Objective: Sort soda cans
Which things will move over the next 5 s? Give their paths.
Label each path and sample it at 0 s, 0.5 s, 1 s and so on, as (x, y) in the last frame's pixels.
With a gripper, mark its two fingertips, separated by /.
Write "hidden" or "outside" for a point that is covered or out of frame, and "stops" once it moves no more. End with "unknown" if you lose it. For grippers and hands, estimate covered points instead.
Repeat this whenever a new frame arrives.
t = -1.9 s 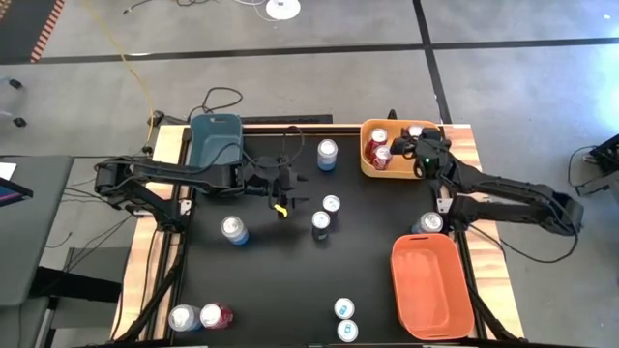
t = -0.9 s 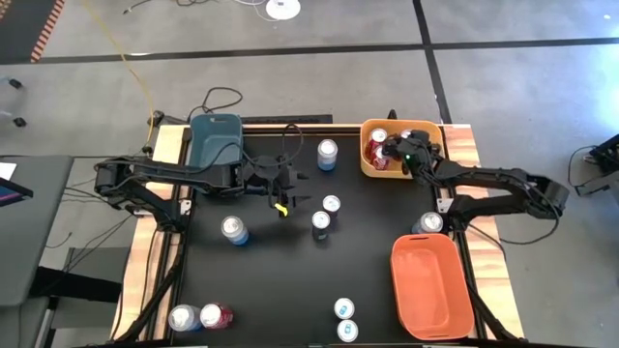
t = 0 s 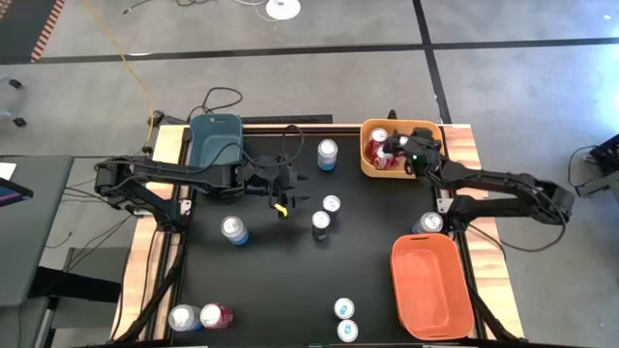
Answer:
red soda can: (400, 145) (399, 148) (399, 148) (397, 146) (395, 142) (392, 138) stops
right gripper: (395, 156)/(400, 135) (396, 162)/(403, 144) (391, 164)/(400, 150) (389, 163)/(397, 150) (386, 160)/(395, 147) (384, 157)/(392, 144) (385, 159)/(392, 145) (384, 156)/(392, 143) stops

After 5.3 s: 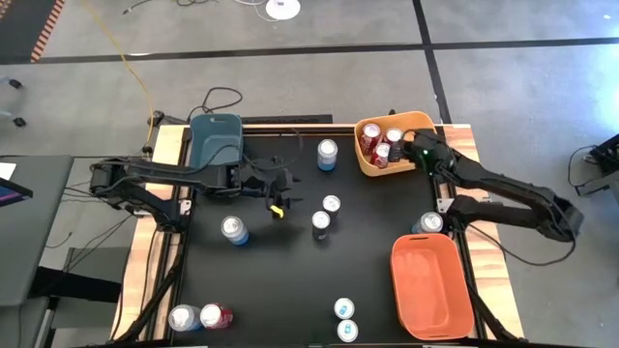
left gripper: (301, 181)/(304, 199) (267, 175)/(271, 194) (248, 213)/(243, 232) (244, 216)/(252, 230) (238, 253)/(235, 264) (230, 300)/(205, 313) (230, 306)/(203, 322) (230, 308)/(204, 325) (229, 307)/(206, 326) (226, 308)/(209, 325) (224, 309)/(211, 325)
right gripper: (391, 156)/(398, 141) (380, 162)/(381, 157) (374, 178)/(376, 172) stops

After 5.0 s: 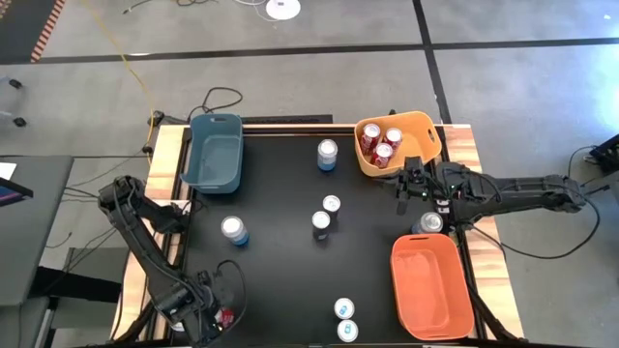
red soda can: (219, 317) (229, 304) (240, 291) (273, 271) (296, 265) (301, 265) stops
left gripper: (224, 309)/(211, 325) (234, 296)/(222, 312) (245, 283)/(233, 298) (278, 263)/(269, 279) (302, 256)/(292, 272) (308, 254)/(295, 276) (304, 252)/(292, 279) (292, 259)/(285, 287) (273, 279)/(268, 306) (276, 253)/(277, 282) (286, 244)/(286, 272)
right gripper: (374, 179)/(375, 176) (373, 179)/(374, 176) (373, 180)/(373, 176) (367, 188)/(368, 184) (359, 202)/(359, 199) (356, 214)/(355, 209) (340, 229)/(338, 216) (315, 249)/(313, 225) (303, 267)/(301, 239) (302, 273)/(299, 245) (300, 272)/(298, 244)

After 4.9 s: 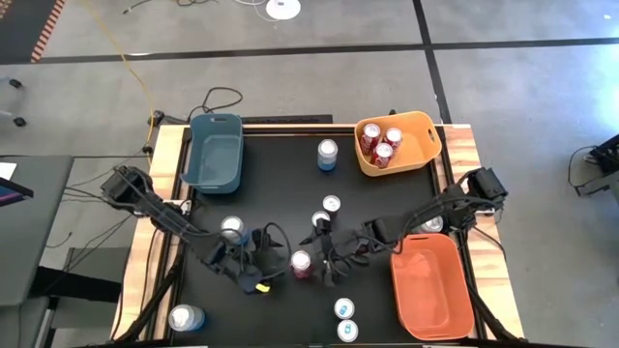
red soda can: (302, 265) (304, 265) (305, 266) (307, 266) (321, 253) (343, 230) (389, 173) (413, 148) (408, 148) (399, 152) (397, 153)
left gripper: (284, 246)/(284, 273) (291, 240)/(293, 268) (292, 241)/(295, 269) (294, 241)/(296, 269) (293, 236)/(297, 264) (292, 226)/(298, 254) stops
right gripper: (301, 272)/(298, 244) (299, 274)/(297, 246) (300, 274)/(299, 249) (302, 274)/(301, 252) (316, 261)/(315, 241) (337, 240)/(337, 221) (382, 183)/(386, 166) (404, 155)/(410, 140) (400, 157)/(406, 141) (392, 162)/(399, 144) (389, 164)/(399, 143)

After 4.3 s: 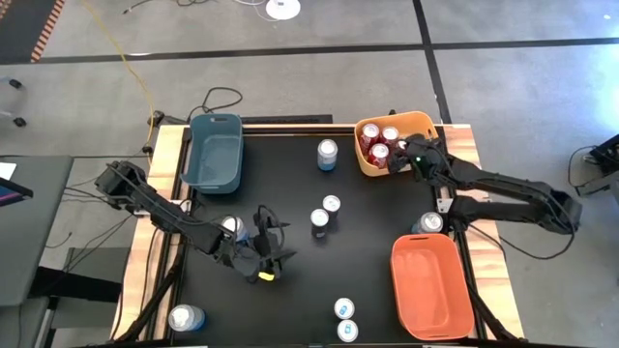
left gripper: (290, 224)/(297, 252) (289, 225)/(296, 252) (289, 225)/(295, 252) (290, 225)/(297, 252) (297, 221)/(304, 246) (302, 214)/(311, 238) (290, 208)/(298, 233) (286, 212)/(295, 237) (284, 216)/(293, 241) (281, 217)/(290, 242) (279, 216)/(287, 242)
right gripper: (393, 160)/(399, 144) (390, 163)/(399, 143) (388, 166)/(399, 142) (386, 168)/(399, 148) (381, 180)/(393, 164) (374, 199)/(381, 183) (372, 195)/(382, 183) (396, 214)/(405, 196) (409, 229)/(412, 205) (419, 235)/(415, 212) (423, 235)/(418, 216)

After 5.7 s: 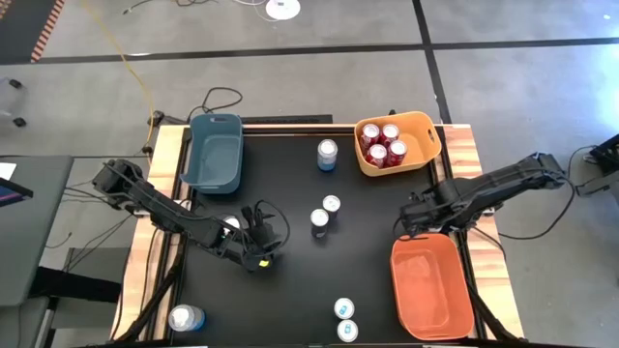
silver and blue can: hidden hidden (404, 231) (419, 275) hidden (426, 269) (425, 263) hidden hidden (428, 255) (428, 256)
right gripper: (425, 234)/(420, 217) (412, 223)/(406, 206) (411, 239)/(402, 223) (430, 279)/(416, 266) (438, 276)/(424, 263) (435, 275)/(421, 261) (434, 270)/(420, 256) (436, 265)/(423, 251) (436, 263)/(422, 249) (437, 264)/(420, 247) (438, 268)/(416, 248)

